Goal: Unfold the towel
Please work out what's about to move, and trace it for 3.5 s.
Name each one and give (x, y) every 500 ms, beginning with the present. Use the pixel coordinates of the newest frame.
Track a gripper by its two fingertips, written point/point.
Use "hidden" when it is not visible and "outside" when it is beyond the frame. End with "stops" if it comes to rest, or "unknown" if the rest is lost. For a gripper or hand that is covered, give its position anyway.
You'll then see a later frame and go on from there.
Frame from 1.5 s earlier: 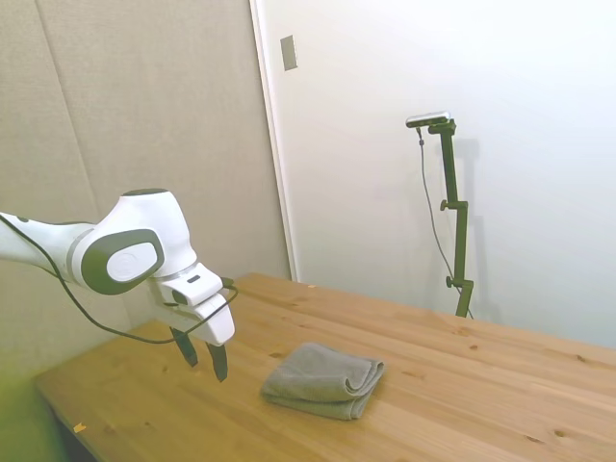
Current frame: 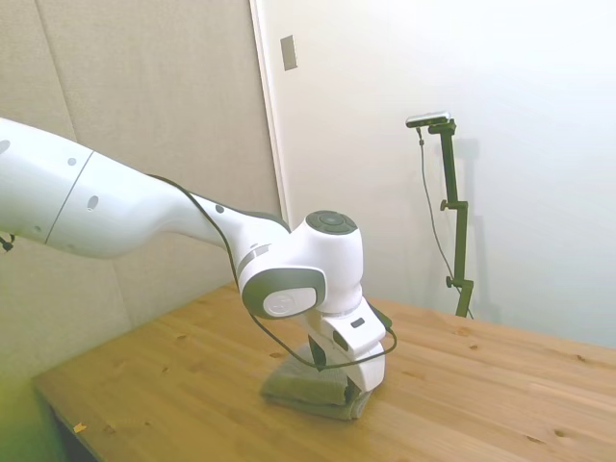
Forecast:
gray towel: (323, 381) (323, 381) (323, 381) (322, 379) (304, 368) (296, 373) (290, 375) (287, 375)
gripper: (350, 399)/(324, 369) (349, 401)/(322, 371) (346, 395)/(325, 373) (320, 355)/(314, 349) (263, 328)/(263, 328) (232, 347)/(232, 347) (221, 348)/(210, 346) (223, 335)/(201, 331)

